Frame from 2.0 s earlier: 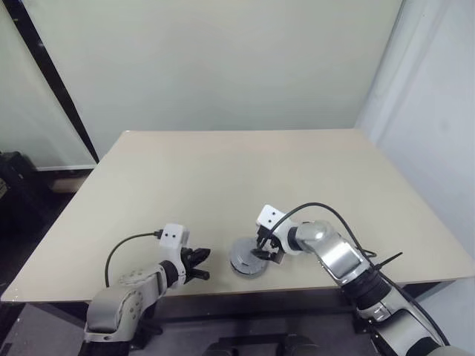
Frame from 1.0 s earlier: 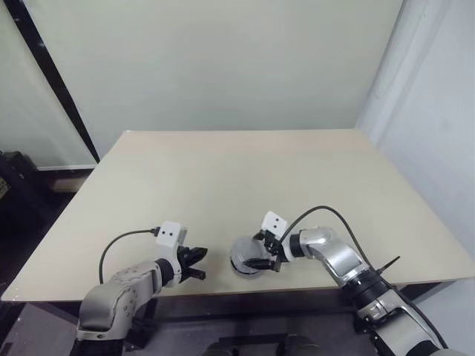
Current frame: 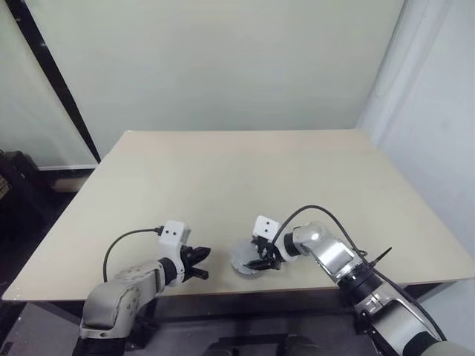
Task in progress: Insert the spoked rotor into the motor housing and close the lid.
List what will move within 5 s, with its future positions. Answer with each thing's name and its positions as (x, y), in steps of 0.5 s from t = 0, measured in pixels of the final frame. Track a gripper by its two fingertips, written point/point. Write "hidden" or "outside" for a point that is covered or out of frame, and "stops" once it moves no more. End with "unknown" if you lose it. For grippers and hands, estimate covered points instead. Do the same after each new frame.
left gripper: (211, 248)/(209, 250) (216, 250)/(213, 251) (219, 251)/(217, 252) (221, 251)/(218, 252) (222, 251)/(220, 252) (226, 251)/(224, 253) (235, 253)/(233, 255) (241, 254)/(239, 256) (242, 253)/(239, 256) (242, 253)/(240, 255) (234, 251)/(232, 253)
right gripper: (243, 266)/(251, 242) (244, 266)/(249, 242) (245, 267)/(249, 243) (246, 267)/(248, 243) (246, 267)/(248, 244) (246, 267)/(248, 244) (246, 266)/(247, 244) (247, 264)/(250, 243) (252, 257)/(262, 240) (258, 249)/(274, 237) (254, 253)/(270, 235)

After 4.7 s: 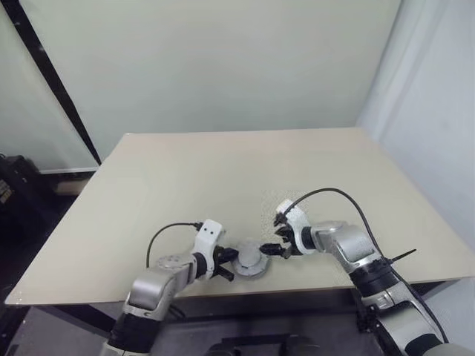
left gripper: (240, 252)/(237, 254) (230, 251)/(228, 253) (221, 250)/(219, 251) (214, 248)/(212, 250) (216, 249)/(214, 251) (219, 250)/(216, 252) (221, 252)/(218, 253) (227, 253)/(225, 254) (235, 254)/(233, 256) (239, 256)/(237, 257) (240, 256)/(238, 257)
right gripper: (258, 248)/(275, 233) (252, 256)/(266, 237) (246, 263)/(258, 241) (240, 268)/(252, 244) (240, 267)/(252, 244) (240, 266)/(252, 244) (241, 266)/(251, 244) (242, 265)/(249, 244) (244, 265)/(249, 243) (245, 266)/(250, 244) (242, 257)/(255, 239)

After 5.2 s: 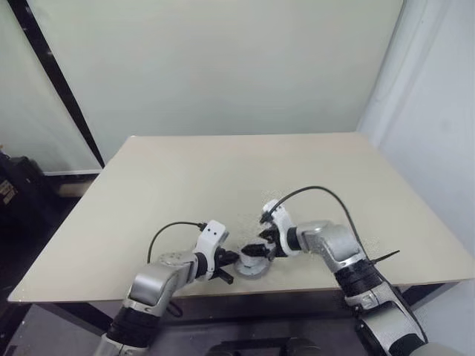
round gray motor housing with lid: (252, 260) (252, 260) (250, 262) (246, 264) (240, 263) (237, 263) (233, 256) (232, 233) (225, 233) (220, 231) (219, 230)
left gripper: (240, 256)/(238, 257) (240, 254)/(238, 256) (239, 254)/(236, 256) (237, 254)/(235, 255) (228, 246)/(226, 249) (222, 237)/(220, 240) (216, 229)/(214, 233) (215, 225)/(214, 230) (225, 223)/(224, 232) stops
right gripper: (240, 251)/(258, 235) (257, 243)/(273, 251) (251, 244)/(266, 258) (251, 254)/(262, 265) (248, 254)/(256, 262) (246, 255)/(252, 263) (244, 250)/(248, 258) (245, 230)/(248, 239) (239, 229)/(242, 238) (235, 225)/(239, 235) (234, 214)/(240, 230)

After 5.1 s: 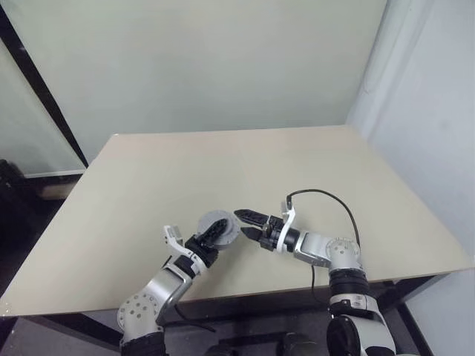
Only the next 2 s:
round gray motor housing with lid: (219, 229) (174, 222) (169, 224) (163, 232) (160, 236)
left gripper: (226, 220)/(225, 231) (186, 216)/(176, 221) (179, 218)/(168, 223) (169, 220)/(163, 230) (161, 221)/(157, 237)
right gripper: (234, 212)/(240, 228) (226, 233)/(243, 214) (221, 244)/(236, 219) (223, 248)/(238, 223) (229, 244)/(243, 220)

